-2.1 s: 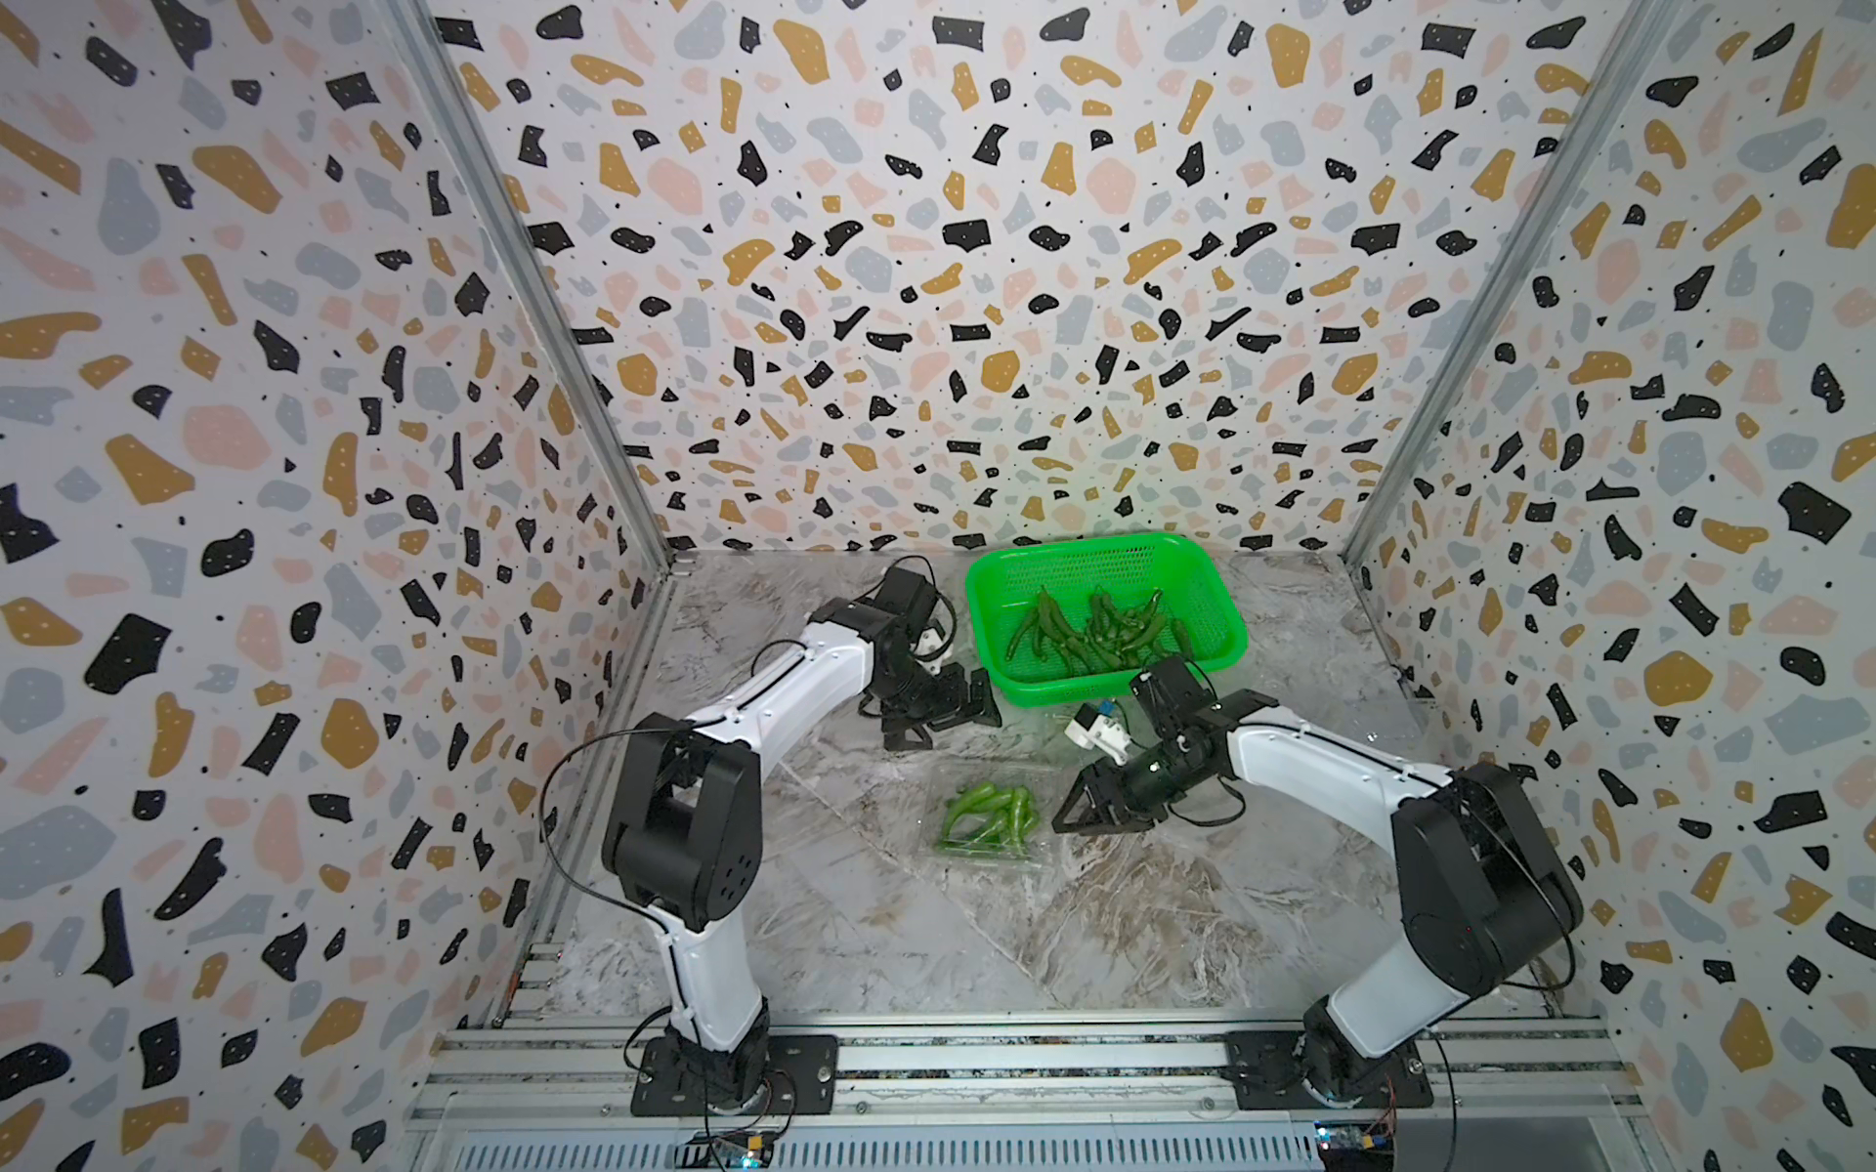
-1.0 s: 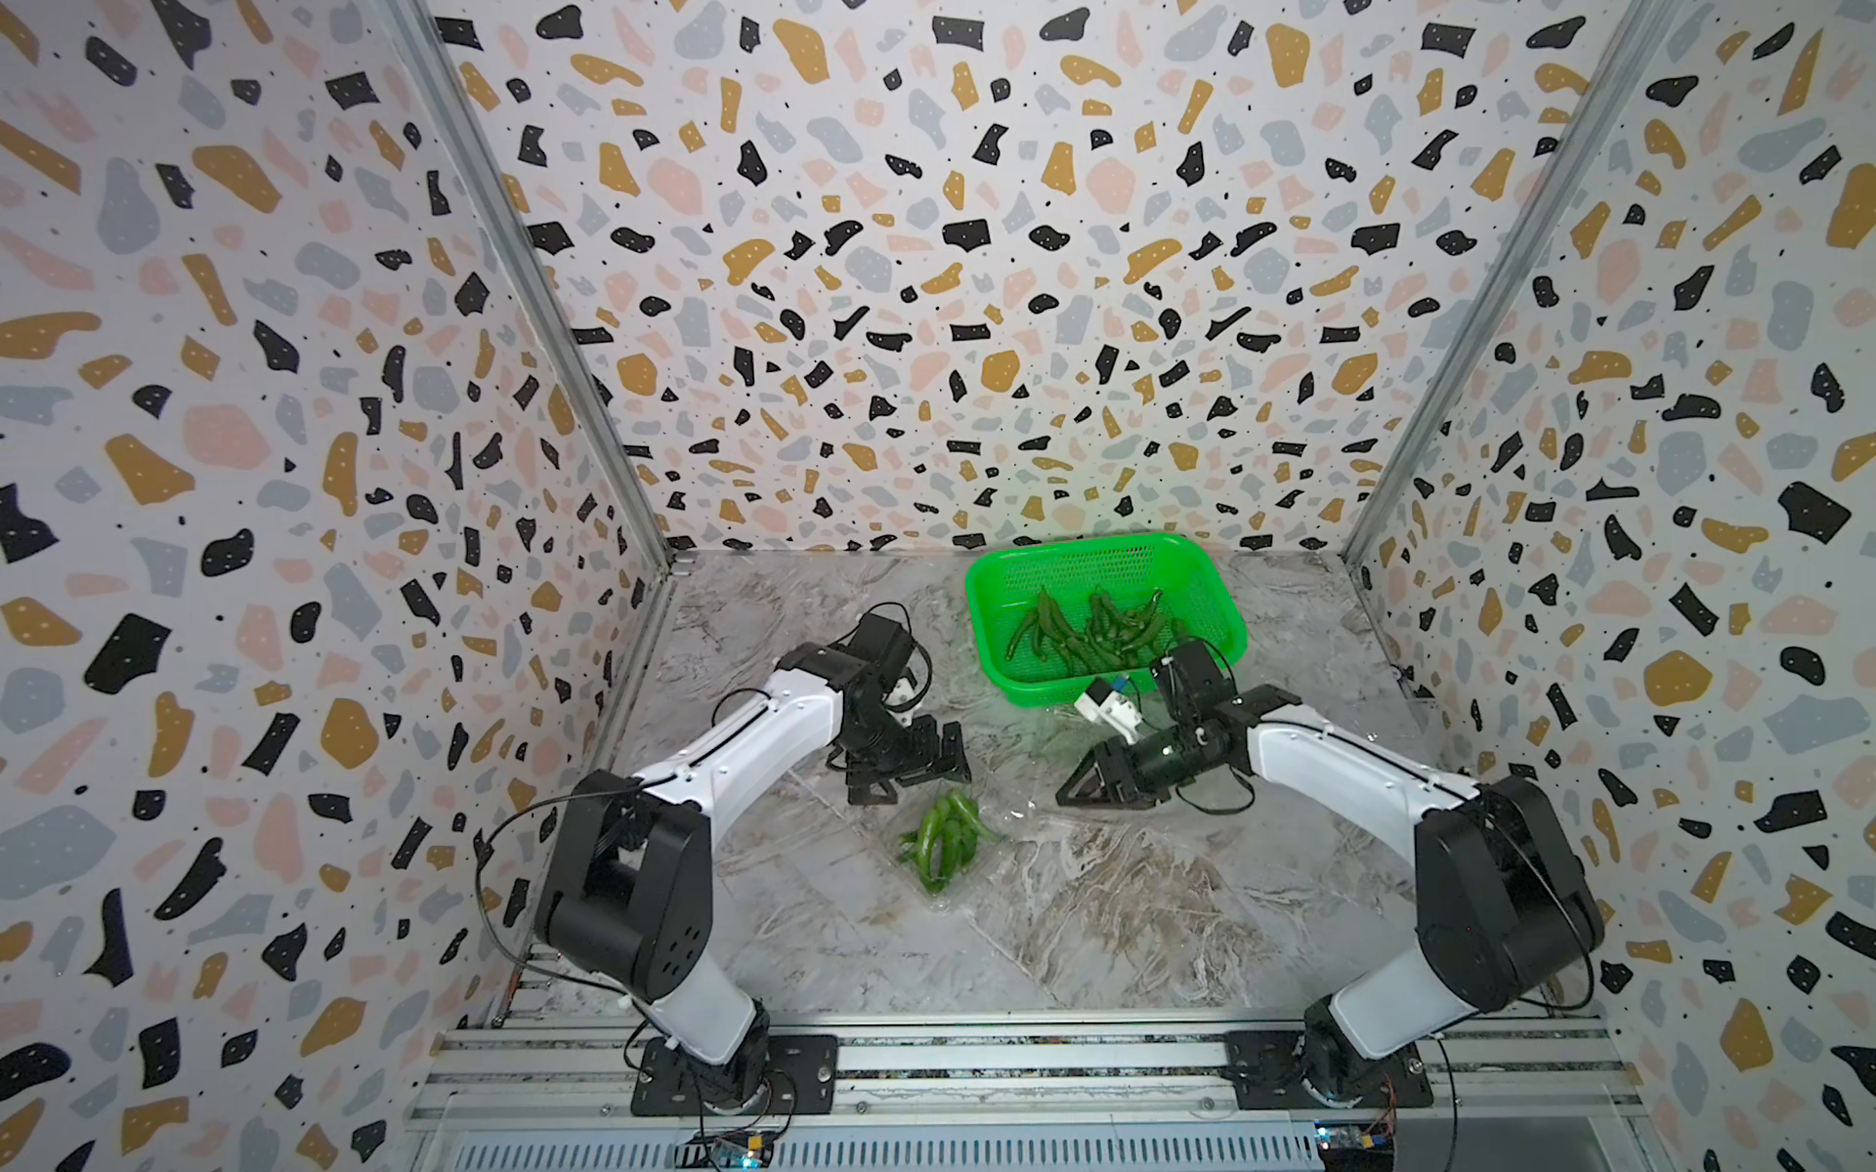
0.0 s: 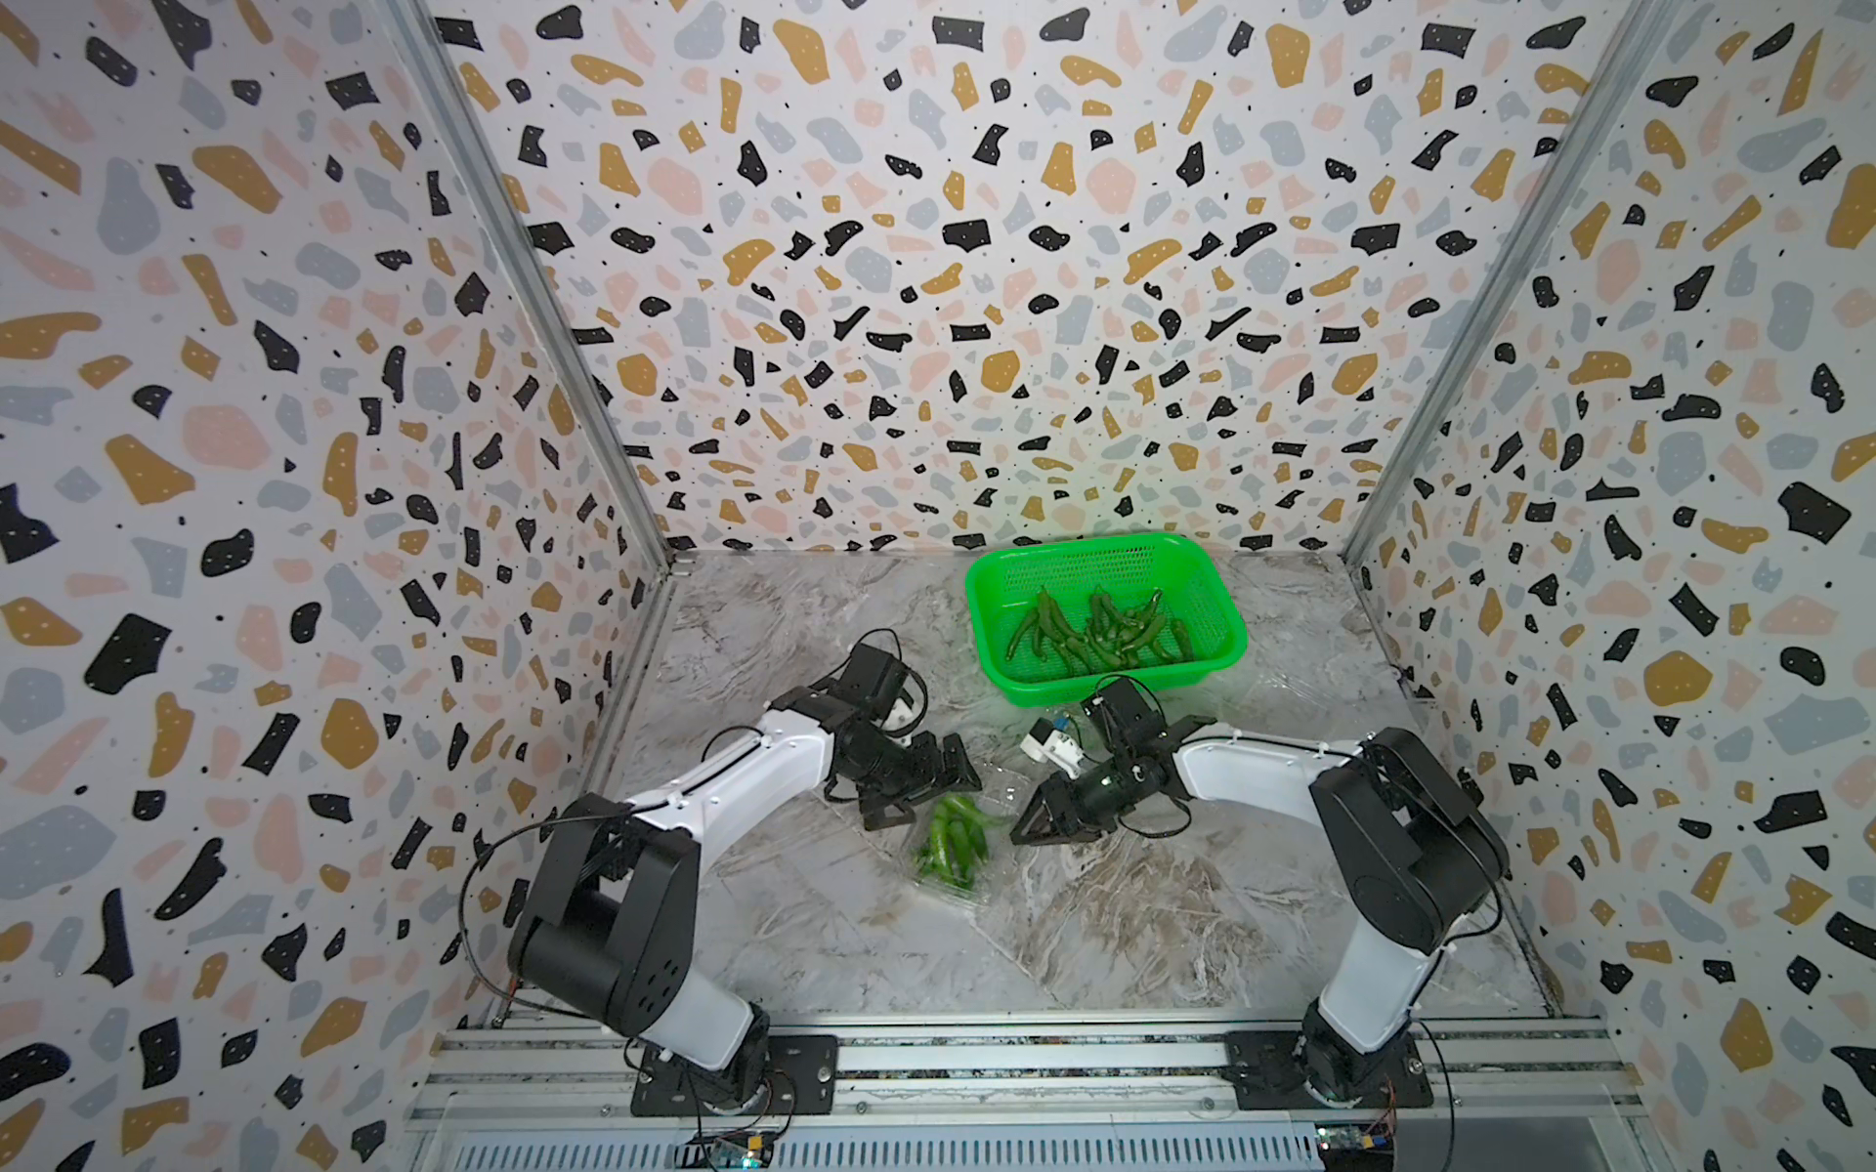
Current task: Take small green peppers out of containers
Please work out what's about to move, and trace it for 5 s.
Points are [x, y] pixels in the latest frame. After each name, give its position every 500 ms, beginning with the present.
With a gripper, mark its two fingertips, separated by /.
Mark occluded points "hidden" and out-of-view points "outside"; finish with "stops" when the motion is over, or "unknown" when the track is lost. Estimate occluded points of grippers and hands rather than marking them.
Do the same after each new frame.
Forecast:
clear plastic clamshell container: [953, 844] [959, 841] [963, 838] [961, 826] [964, 823] [971, 814] [973, 809] [971, 809] [965, 812] [954, 813] [971, 814]
right gripper: [1011, 838]/[1032, 844] [995, 820]/[1016, 828] [982, 806]/[1003, 815] [1017, 794]/[1040, 803] [1031, 791]/[1052, 798] [1027, 793]/[1048, 802] [1042, 780]/[1063, 789] [1029, 778]/[1049, 785] [1008, 774]/[1028, 782] [989, 776]/[1010, 785] [988, 772]/[1009, 781]

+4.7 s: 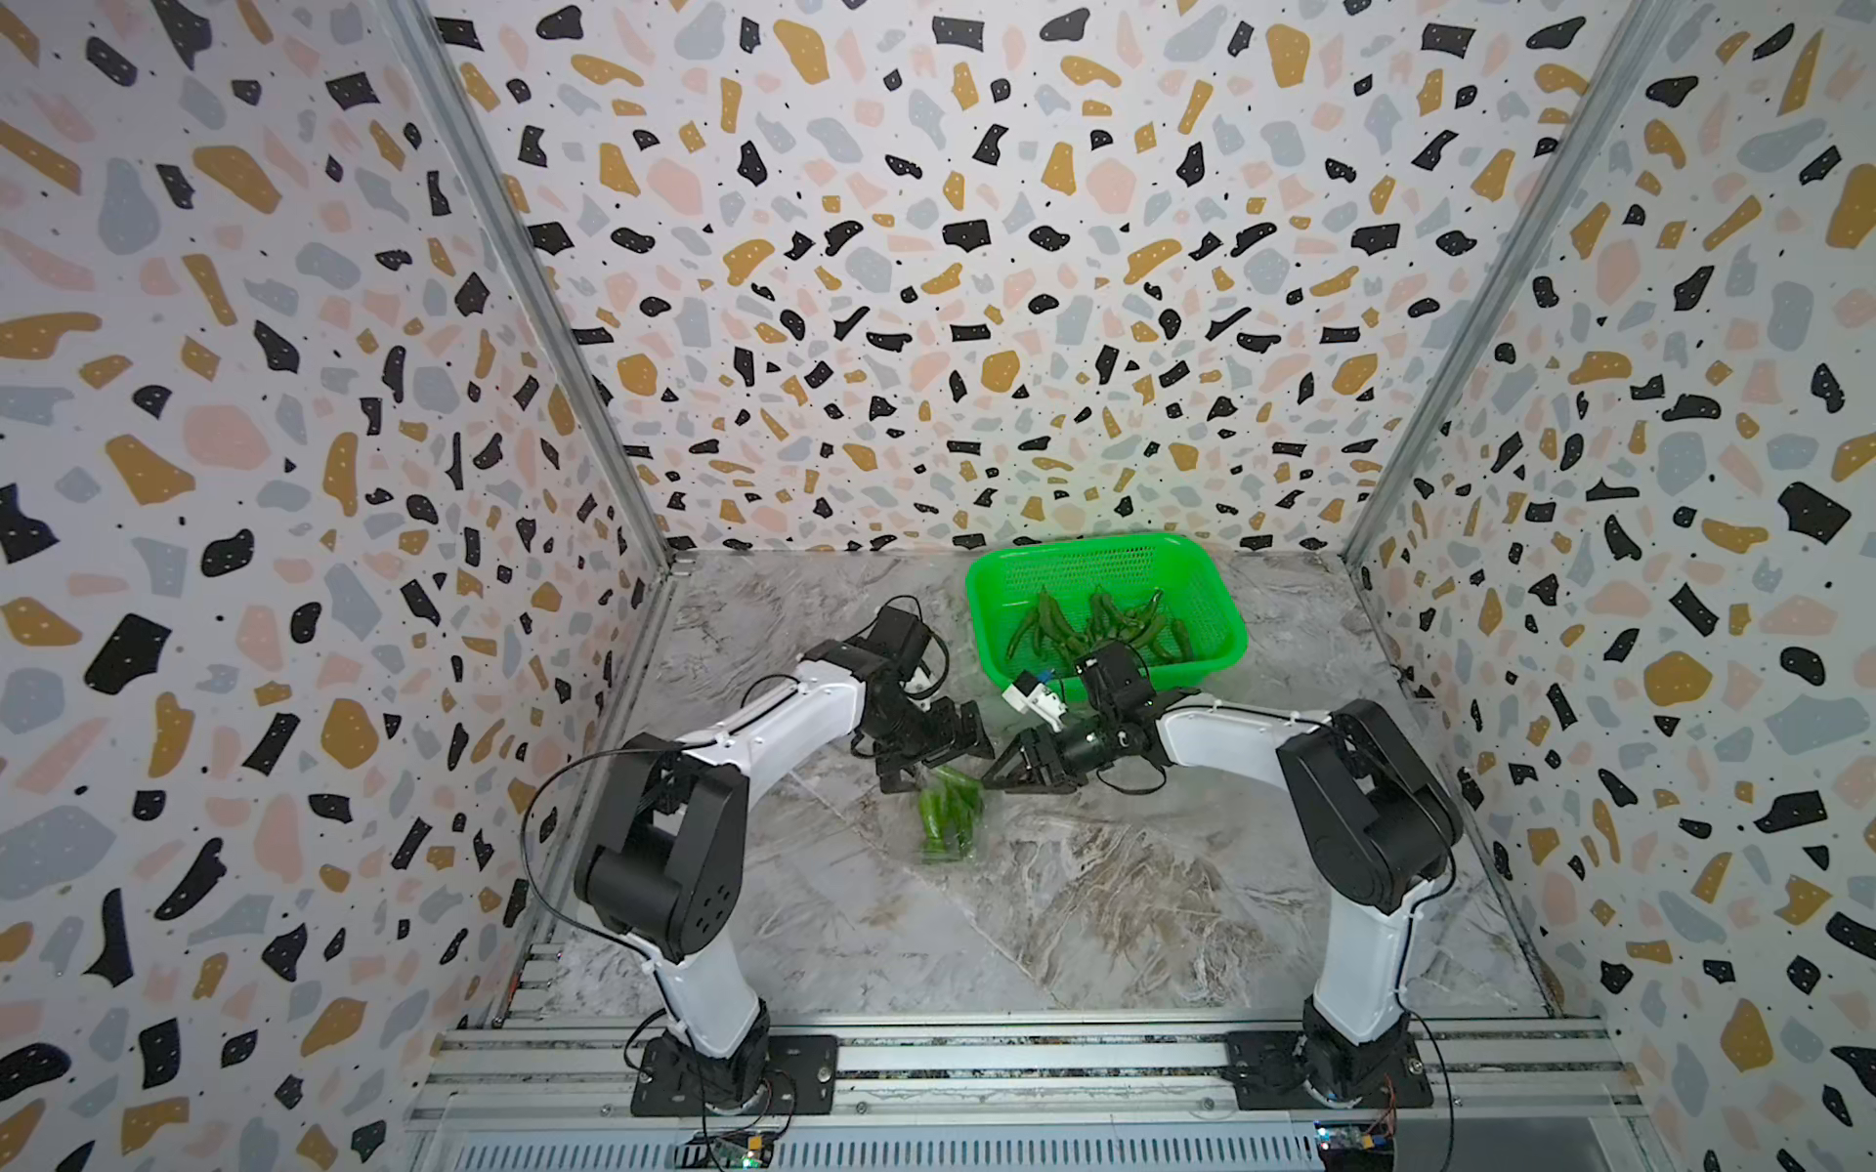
clear plastic clamshell container: [950, 812] [986, 816] [1020, 820] [997, 844] [997, 844] [1000, 844] [1012, 844] [1017, 841] [1016, 841] [997, 839] [981, 842]
small green pepper: [947, 809] [985, 813] [1020, 817] [997, 841] [997, 841] [1000, 841] [1012, 843] [1017, 841] [1016, 841] [997, 836] [981, 839]
small green pepper: [953, 815] [992, 818] [1029, 820] [1005, 847] [1005, 847] [1005, 847] [1018, 844] [1023, 841] [1022, 841] [1003, 839] [987, 842]
small green pepper: [961, 806] [996, 807] [1029, 809] [1003, 832] [1003, 832] [1005, 832] [1015, 834] [1020, 832] [1019, 832] [1002, 830] [989, 833]
small green pepper: [932, 815] [972, 822] [1008, 829] [982, 853] [982, 853] [985, 853] [998, 854] [1005, 853] [1004, 852] [985, 846] [967, 846]
left gripper: [920, 788]/[991, 756] [946, 806]/[1000, 757] [970, 823]/[1008, 759] [964, 820]/[997, 765] [918, 803]/[991, 774] [941, 820]/[1005, 785] [953, 837]/[1009, 786] [962, 845]/[1016, 781] [970, 848]/[1020, 781] [968, 867]/[1020, 802] [934, 857]/[1002, 813]
right gripper: [982, 779]/[1003, 788] [993, 767]/[1013, 776] [1003, 756]/[1023, 765] [964, 776]/[985, 785] [1055, 759]/[1076, 768] [1041, 844]/[1061, 853] [1049, 817]/[1069, 832] [1051, 788]/[1073, 805] [1045, 778]/[1068, 795] [978, 759]/[999, 772] [999, 735]/[1021, 745]

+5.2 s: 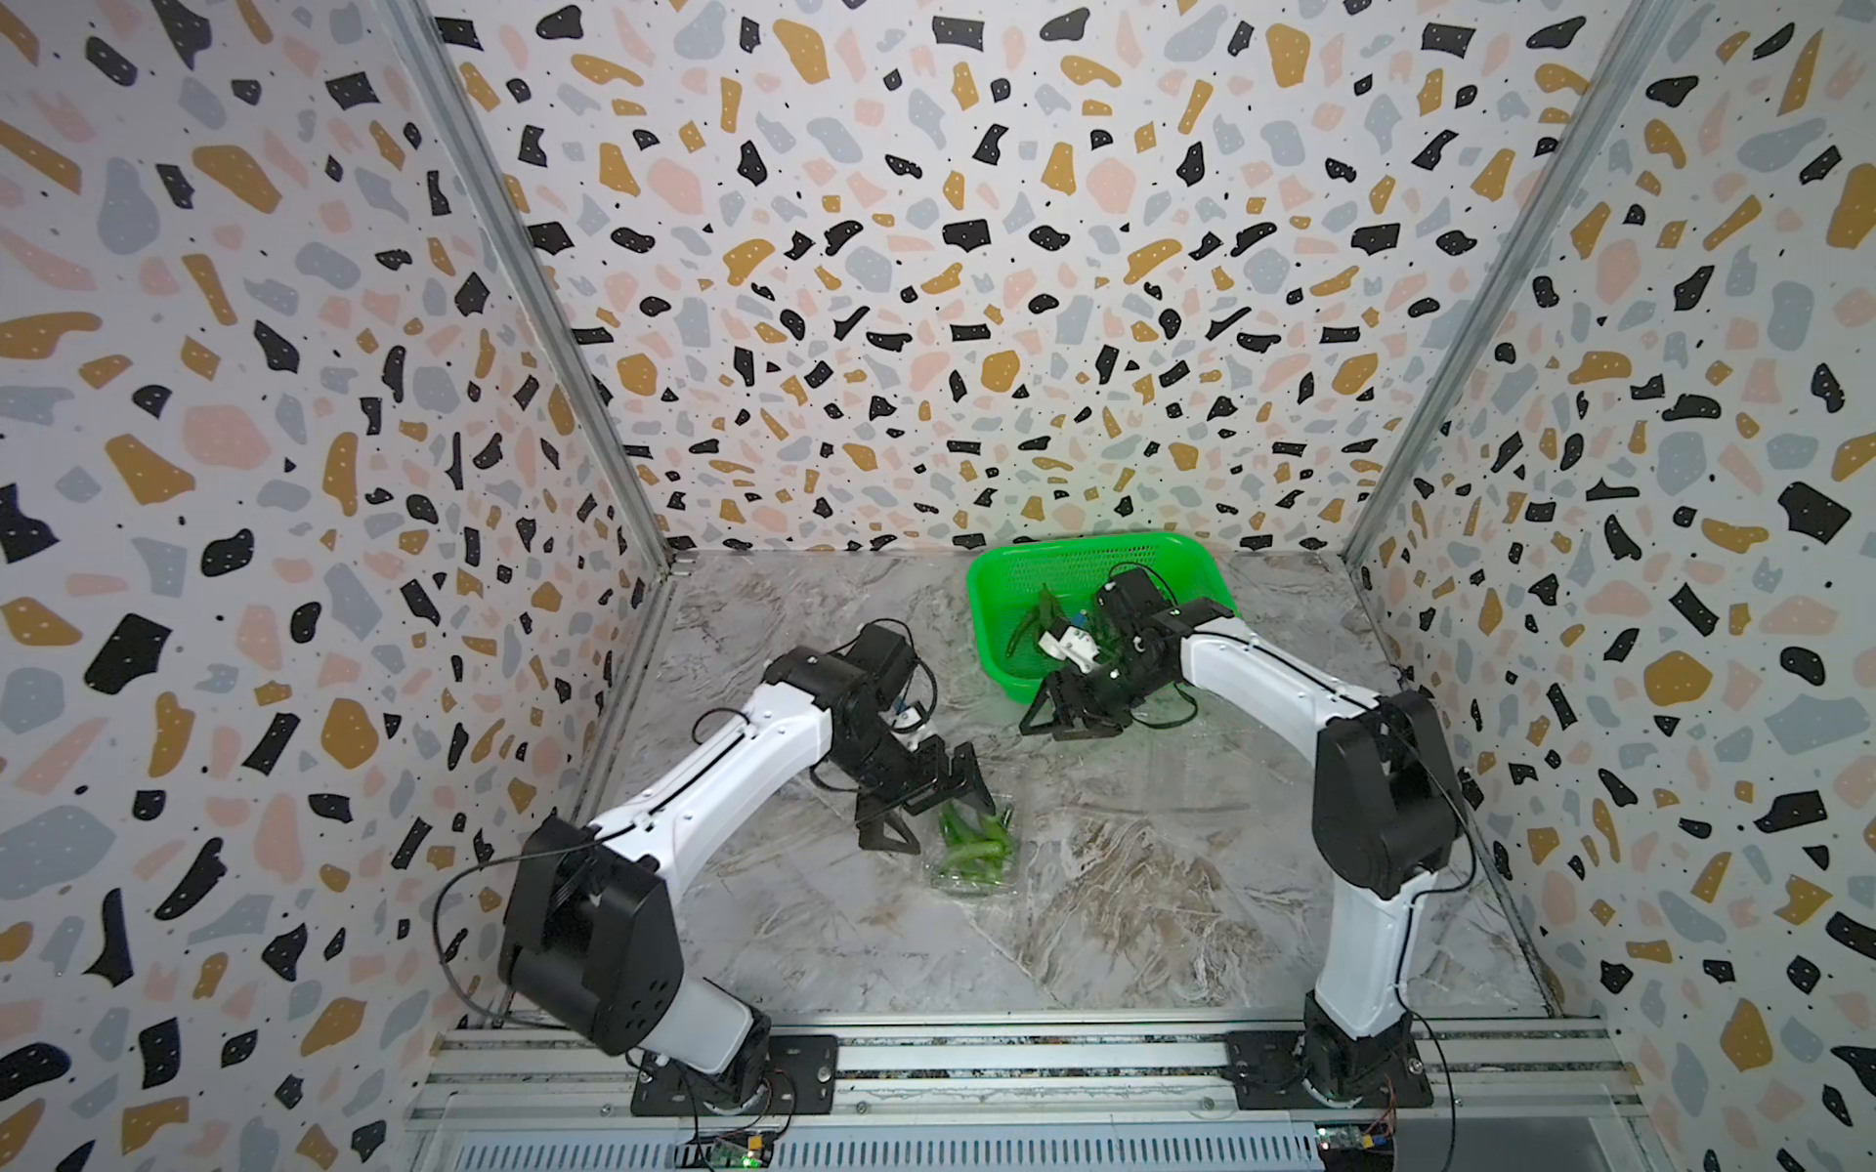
clear plastic clamshell container: [976, 844] [973, 844] [981, 803] [968, 797] [958, 785] [958, 769] [970, 759] stops
small green pepper: [976, 841] [970, 844] [984, 803] [968, 795] [956, 783] [954, 768] [961, 757] [964, 758] stops
small green pepper: [982, 844] [976, 847] [987, 808] [974, 801] [962, 788] [959, 772] [967, 762] stops
small green pepper: [985, 835] [982, 838] [990, 797] [977, 789] [965, 777] [963, 762] [973, 751] [975, 753] [981, 753] stops
small green pepper: [961, 847] [956, 850] [969, 809] [954, 803] [943, 791] [941, 775] [947, 765] [950, 764] stops
left gripper: [918, 850]/[994, 815] [923, 858]/[994, 817] [962, 828]/[1038, 796] [943, 777]/[1018, 761] [925, 752]/[999, 742] [904, 752]/[982, 747] [903, 714]/[978, 717] [919, 724]/[992, 727] [915, 724]/[988, 729] [921, 708]/[993, 717] [932, 720]/[1004, 726]
right gripper: [1020, 727]/[1044, 735] [985, 794]/[1005, 803] [971, 714]/[992, 723] [1043, 764]/[1067, 772] [1031, 810]/[1053, 816] [1017, 781]/[1038, 788] [1032, 785]/[1052, 795] [1027, 783]/[1047, 795] [1029, 777]/[1049, 789] [1046, 772]/[1067, 784] [1040, 764]/[1061, 775]

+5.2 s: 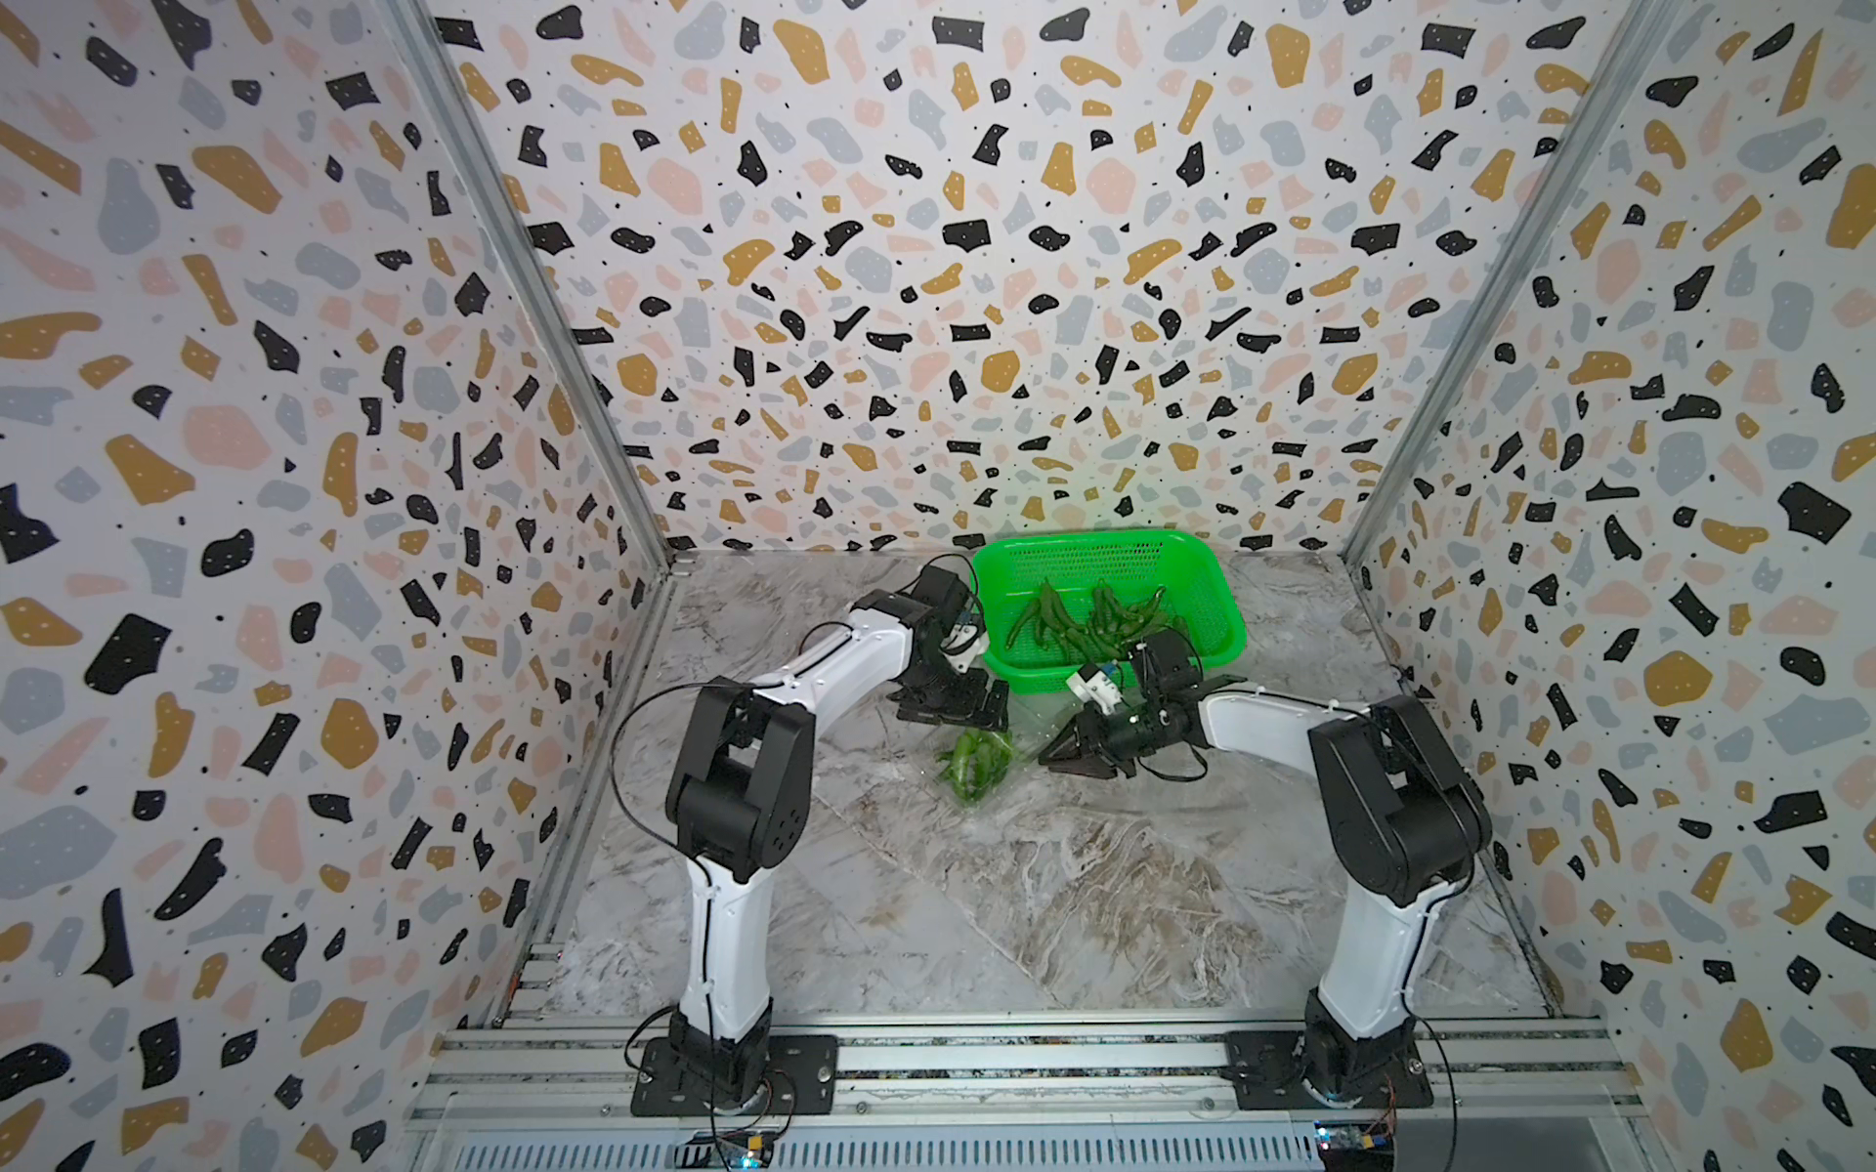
clear plastic clamshell container: [982, 759] [977, 771] [975, 782] [984, 793] [987, 799] [994, 798] stops
small green pepper: [979, 759] [974, 773] [972, 784] [983, 793] [987, 799] [992, 806] stops
small green pepper: [982, 765] [978, 779] [978, 790] [987, 799] [992, 804] [998, 812] stops
small green pepper: [991, 756] [985, 770] [984, 781] [995, 790] [999, 796] [1004, 801] stops
small green pepper: [964, 765] [959, 779] [957, 790] [966, 799] [970, 804] [975, 812] stops
left gripper: [932, 724]/[1005, 730] [930, 754]/[1002, 751] [931, 774]/[1001, 763] [942, 779]/[1010, 754] [942, 779]/[1011, 757] [937, 786]/[1009, 770] [939, 788]/[1013, 776] [948, 788]/[1020, 767] [953, 788]/[1023, 762] [926, 787]/[1001, 770] [953, 799]/[1005, 791]
right gripper: [1038, 759]/[1058, 771] [1027, 759]/[1048, 771] [1016, 761]/[1036, 774] [1009, 772]/[1027, 789] [1006, 780]/[1026, 800] [1038, 772]/[1058, 790] [1039, 766]/[1059, 779] [1026, 765]/[1046, 776] [1022, 771]/[1042, 783] [1029, 784]/[1050, 793] [1033, 786]/[1054, 792]

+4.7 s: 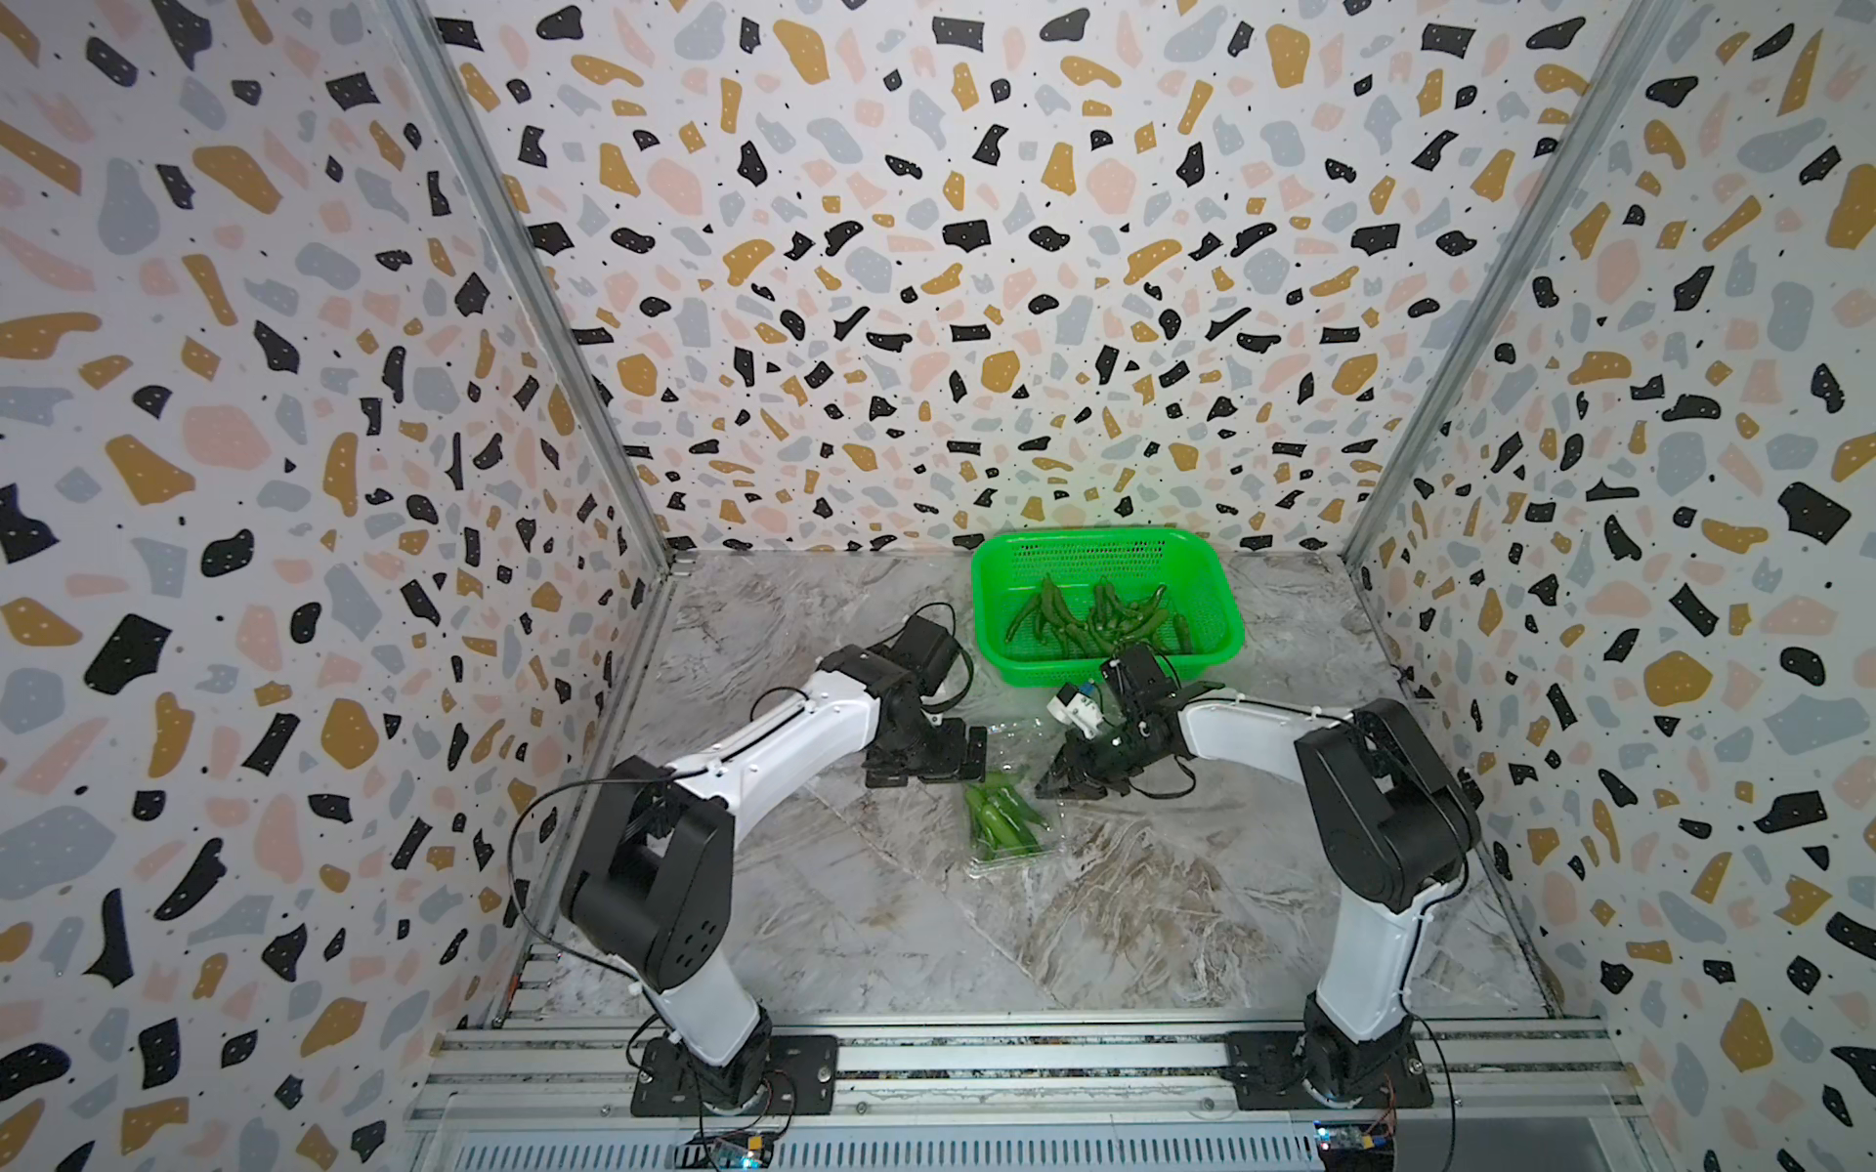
small green pepper: [1005, 812] [997, 812] [982, 817] [977, 812] [1009, 814] [1019, 818] [1020, 820] [1033, 777] [1073, 675] [1118, 609] [1126, 609]
left gripper: [903, 785]/[982, 776] [997, 812]/[1026, 803] [1032, 835]/[1061, 820] [1016, 820]/[1051, 795] [917, 806]/[942, 786] [921, 803]/[933, 762] [941, 803]/[944, 744] [943, 803]/[946, 743] [948, 801]/[951, 740] [954, 791]/[957, 732] [958, 776]/[961, 718]
right gripper: [1035, 791]/[1055, 797] [1032, 782]/[1052, 788] [1041, 785]/[1061, 794] [1041, 790]/[1061, 799] [1048, 793]/[1068, 800] [1021, 821]/[1043, 830] [1004, 839]/[1027, 851] [1026, 795]/[1047, 809] [1063, 694]/[1086, 706] [1097, 600]/[1117, 607] [1102, 536]/[1117, 554]

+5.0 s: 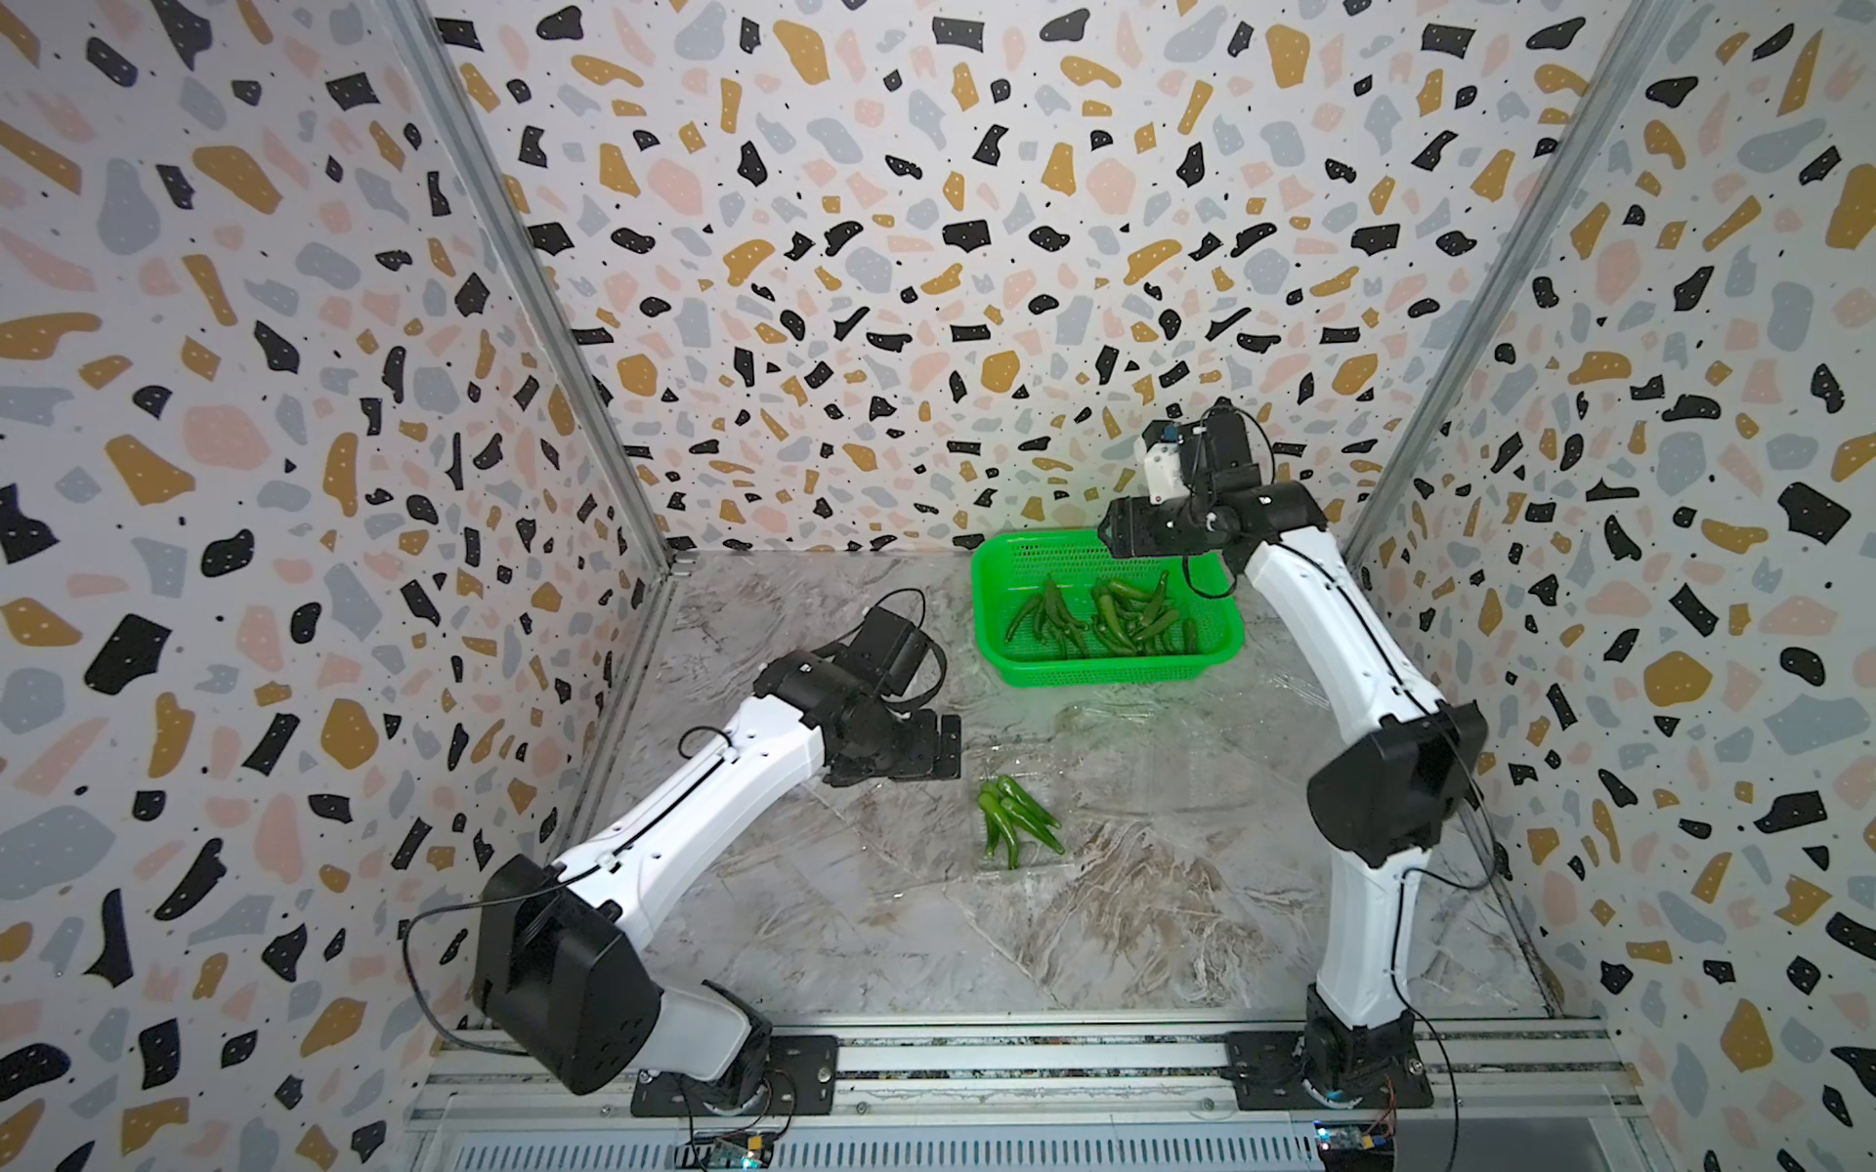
small green pepper: [1023, 815] [1023, 815] [1023, 815] [1018, 788] [1020, 697] [1079, 609] [1079, 624] stops
left gripper: [958, 776]/[961, 718] [953, 771]/[956, 709] [932, 779]/[932, 718] [936, 782]/[935, 721] [938, 782]/[935, 721] [938, 782]/[938, 721] [938, 782]/[938, 721] [939, 777]/[938, 715] [933, 774]/[927, 712] [923, 786]/[918, 724] [924, 787]/[918, 726]
right gripper: [1102, 536]/[1117, 554] [1017, 779]/[1038, 797] [1000, 829]/[1023, 844] [1010, 796]/[1027, 808] [1032, 703]/[1046, 718] [1082, 604]/[1096, 618] [1073, 609]/[1091, 621] [1068, 647]/[1087, 664] [1012, 805]/[1033, 822] [1004, 822]/[1025, 837] [1007, 793]/[1028, 811]

